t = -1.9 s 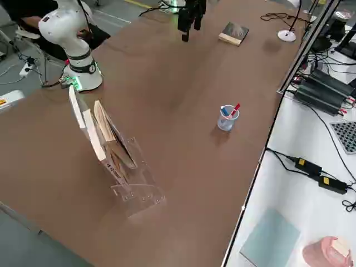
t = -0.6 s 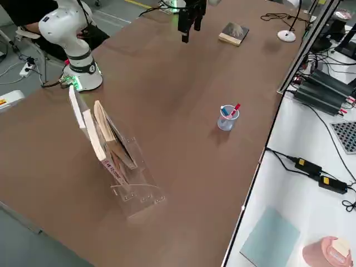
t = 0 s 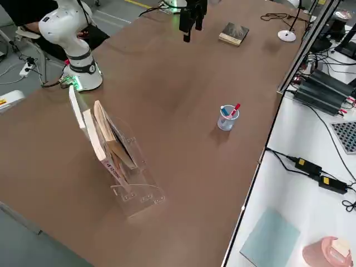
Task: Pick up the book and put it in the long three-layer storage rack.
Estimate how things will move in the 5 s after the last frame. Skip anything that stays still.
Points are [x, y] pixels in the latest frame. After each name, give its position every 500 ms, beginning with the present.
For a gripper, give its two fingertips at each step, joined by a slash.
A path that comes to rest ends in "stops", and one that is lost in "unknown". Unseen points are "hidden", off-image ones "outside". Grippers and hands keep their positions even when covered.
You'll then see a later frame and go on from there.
robot's left gripper: outside outside [249, 2]/[252, 6] [246, 9]/[250, 14] [244, 13]/[247, 18] [243, 16]/[246, 22] [242, 19]/[245, 25] [243, 20]/[245, 25] [243, 21]/[245, 27] [242, 24]/[243, 30] [242, 24]/[244, 30]
robot's right gripper: [188, 41]/[199, 30] [189, 41]/[199, 30] [189, 41]/[200, 30] [190, 41]/[200, 30] [190, 41]/[201, 30] [191, 41]/[202, 30] [191, 41]/[202, 30] [191, 40]/[202, 29] [193, 35]/[204, 24] [194, 32]/[204, 21] [193, 32]/[204, 21]

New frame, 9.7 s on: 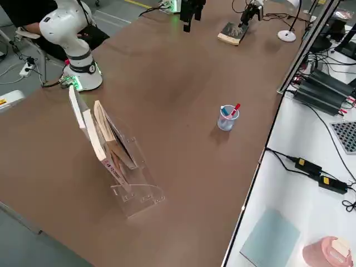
dark-covered paperback book: [233, 33] [236, 29] [238, 24] [241, 17] [240, 16] [239, 14] [238, 12] [233, 16] [228, 20] stops
robot's left gripper: [240, 27]/[240, 27] [242, 22]/[242, 22] [247, 17]/[247, 17] [250, 10]/[250, 10] [249, 4]/[249, 4] [250, 4]/[250, 4] [248, 5]/[248, 5] [241, 9]/[240, 9] [236, 10]/[236, 11] [238, 11]/[238, 11] [239, 7]/[239, 7]
robot's right gripper: [188, 31]/[198, 20] [187, 31]/[197, 20] [186, 31]/[196, 20] [186, 30]/[196, 19] [185, 30]/[195, 19] [184, 29]/[195, 18] [185, 28]/[196, 17] [185, 27]/[195, 16] [183, 26]/[193, 14] stops

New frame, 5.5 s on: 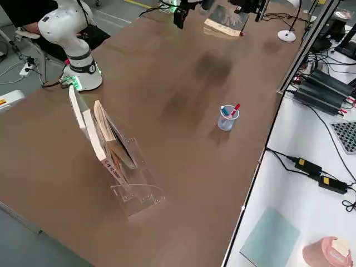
dark-covered paperback book: [226, 21] [225, 23] [223, 25] [221, 28] [220, 30] [219, 30] [218, 31] [217, 32] stops
robot's left gripper: [237, 14]/[237, 14] [233, 18]/[233, 18] [231, 19]/[231, 19] [227, 21]/[227, 22] [228, 22]/[228, 22] [228, 22]/[228, 23] [227, 24]/[227, 24] stops
robot's right gripper: [181, 27]/[192, 9] [185, 26]/[195, 6] [185, 35]/[195, 14] [188, 42]/[197, 21] [189, 47]/[199, 26] [192, 52]/[200, 31] [197, 55]/[205, 35] [200, 58]/[207, 38] [203, 57]/[209, 39] [202, 54]/[209, 37] [202, 52]/[208, 35]

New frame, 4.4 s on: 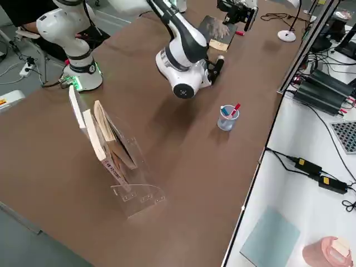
dark-covered paperback book: [216, 33] [216, 34] [216, 34] [217, 34] [217, 34] [215, 40] [211, 50] [208, 60] [197, 72] [185, 85] [172, 98]
robot's left gripper: [226, 25]/[226, 26] [226, 26]/[226, 26] [226, 26]/[226, 26] [226, 26]/[226, 26] [226, 26]/[226, 26] [228, 24]/[227, 28] [231, 20]/[228, 30] [235, 21]/[233, 35] [241, 24]/[243, 34] [244, 19]/[247, 27] [252, 13]/[256, 17]
robot's right gripper: [203, 55]/[209, 37] [201, 53]/[208, 36] [203, 49]/[209, 32] [204, 45]/[209, 34] [206, 41]/[207, 38] [206, 42]/[207, 40] [204, 48]/[205, 45] [197, 59]/[199, 56] [188, 63]/[190, 61] [178, 76]/[181, 73] [167, 88]/[170, 86]

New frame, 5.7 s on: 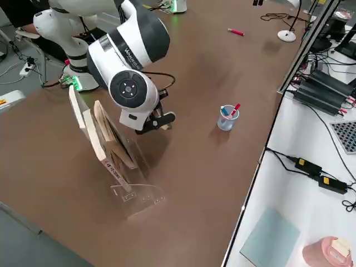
dark-covered paperback book: [152, 112] [147, 120] [141, 127] [136, 133] [133, 137] [131, 141] [133, 142] [135, 143] [135, 147] [135, 149] [135, 150]
robot's left gripper: [256, 5]/[260, 5] [257, 4]/[262, 2] [259, 6]/[264, 4] [256, 5]/[261, 3] outside outside outside outside stops
robot's right gripper: [151, 102]/[154, 100] [142, 109]/[146, 107] [137, 115]/[141, 113] [134, 122]/[138, 120] [132, 127]/[136, 126] [129, 132]/[133, 131] [130, 133]/[134, 131] [133, 133]/[137, 132] [134, 137]/[138, 136] [134, 141]/[138, 139] [135, 143]/[139, 141]

